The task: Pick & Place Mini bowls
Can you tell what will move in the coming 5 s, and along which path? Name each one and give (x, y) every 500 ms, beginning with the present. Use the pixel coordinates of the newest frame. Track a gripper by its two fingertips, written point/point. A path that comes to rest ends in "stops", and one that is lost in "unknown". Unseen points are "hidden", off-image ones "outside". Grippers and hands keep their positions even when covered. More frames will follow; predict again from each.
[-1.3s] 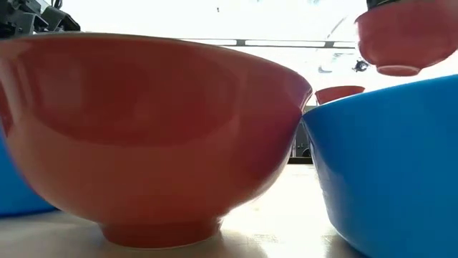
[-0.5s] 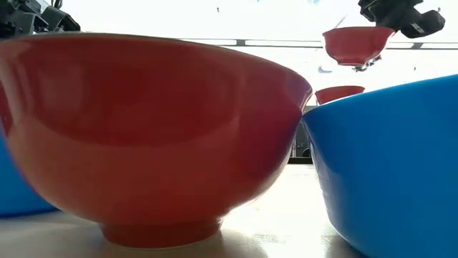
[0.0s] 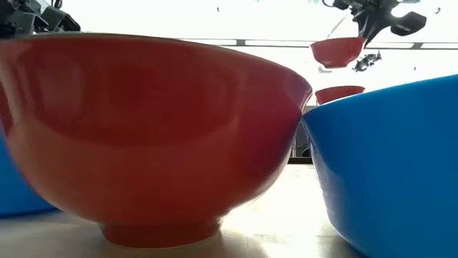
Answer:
red bowl: (338, 52) (338, 64) (338, 75) (339, 85) (339, 87) (340, 90) (339, 92) stops
robot's right gripper: (358, 49)/(358, 49) (361, 60)/(361, 60) (359, 72)/(359, 72) (358, 79)/(358, 79) (358, 82)/(358, 82) (359, 84)/(359, 84) (354, 83)/(360, 84) (353, 71)/(363, 73) (357, 68)/(358, 68) (356, 85)/(356, 85) (341, 69)/(341, 69)

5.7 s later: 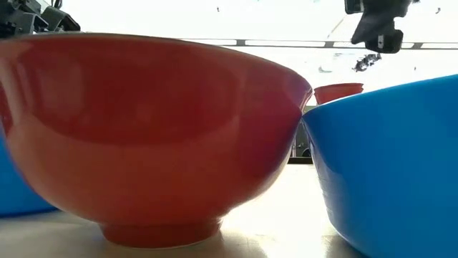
blue bowl: (426, 169) (426, 169) (426, 168) (426, 168) (426, 168) (424, 170) (409, 148) (372, 93) (335, 38) (299, 28) (275, 53)
robot's right gripper: (352, 43)/(352, 43) (416, 59)/(416, 59) outside outside (457, 115)/(448, 138) (448, 158)/(443, 168) (439, 147)/(439, 147) (368, 52)/(368, 53) (327, 34)/(327, 34) (308, 40)/(308, 40) (285, 57)/(285, 57)

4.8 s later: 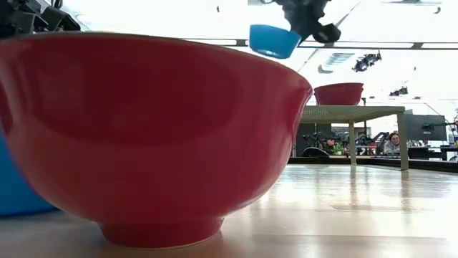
blue bowl: (275, 41) (276, 70) hidden hidden hidden hidden hidden hidden hidden hidden hidden
robot's right gripper: (290, 49)/(290, 49) (294, 70)/(294, 70) (290, 85)/(290, 85) (289, 84)/(293, 86) (292, 69)/(300, 72) (290, 64)/(290, 64) (296, 79)/(296, 79) (293, 77)/(293, 77) (290, 69)/(290, 69) (294, 55)/(294, 55) (335, 55)/(335, 55)

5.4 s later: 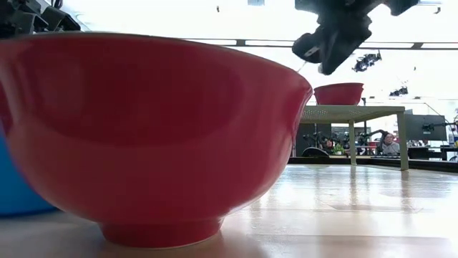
red bowl: hidden hidden hidden hidden hidden hidden hidden (208, 52) (237, 50) (284, 49) (336, 67)
robot's right gripper: (326, 73)/(326, 73) (263, 107)/(263, 107) (238, 126)/(231, 125) (233, 145)/(226, 142) (232, 150)/(227, 148) (229, 147)/(229, 147) (221, 121)/(221, 121) (212, 62)/(212, 62) (238, 45)/(238, 45) (281, 42)/(281, 42) (328, 63)/(328, 63)

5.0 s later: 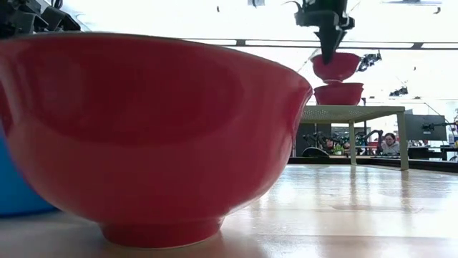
red bowl: (336, 67) (337, 79) (337, 84) (338, 84) (337, 83) (337, 81) (336, 81) stops
robot's right gripper: (328, 63)/(328, 63) (330, 74)/(330, 74) (332, 84)/(332, 84) (332, 83)/(333, 82) (329, 76)/(330, 76) (328, 77)/(329, 77) (329, 76)/(331, 77) (328, 77)/(329, 78) (327, 77)/(327, 79) (327, 69)/(329, 72) (339, 31)/(336, 41)

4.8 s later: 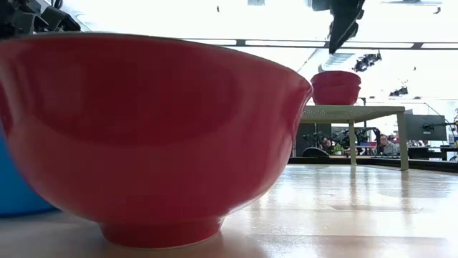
red bowl: (149, 135) (149, 135) (149, 135) (149, 135) (149, 135) (149, 135) (149, 135) (149, 135) (193, 139) (248, 144) (306, 124)
robot's right gripper: (331, 47)/(331, 54) (363, 19)/(354, 32) outside/(378, 18) outside/(379, 24) (337, 41)/(348, 70) (282, 86)/(301, 117) (242, 114)/(269, 146) (240, 126)/(262, 150) (248, 134)/(258, 145) (264, 132)/(265, 132) (321, 107)/(322, 107)

